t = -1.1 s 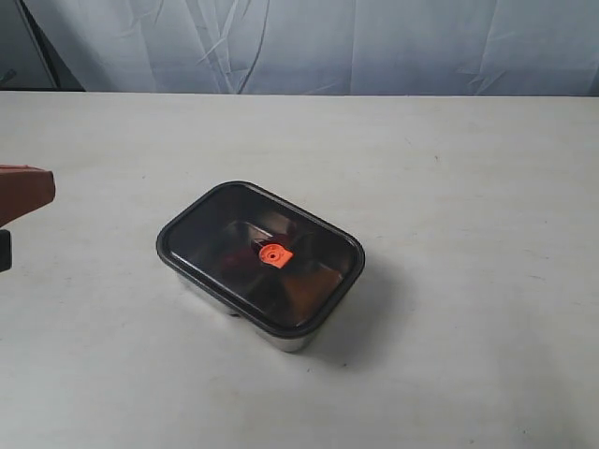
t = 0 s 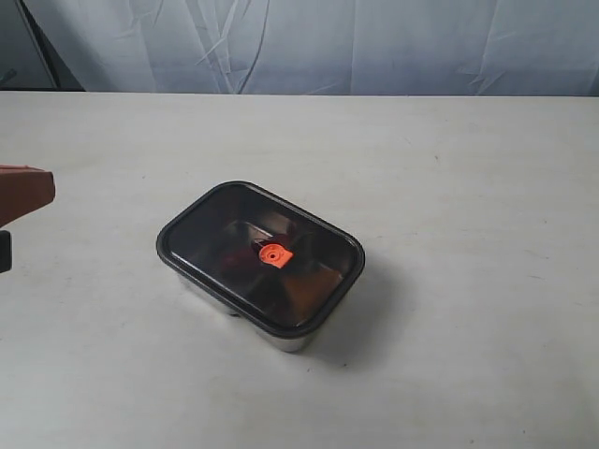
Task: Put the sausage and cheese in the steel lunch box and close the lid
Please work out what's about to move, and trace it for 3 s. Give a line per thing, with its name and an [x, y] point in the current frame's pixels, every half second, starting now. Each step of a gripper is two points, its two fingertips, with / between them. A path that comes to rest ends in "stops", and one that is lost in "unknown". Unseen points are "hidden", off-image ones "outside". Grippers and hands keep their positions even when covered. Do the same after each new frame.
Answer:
robot's left gripper: [49, 185]/[49, 185] [45, 182]/[45, 182] outside outside outside outside outside

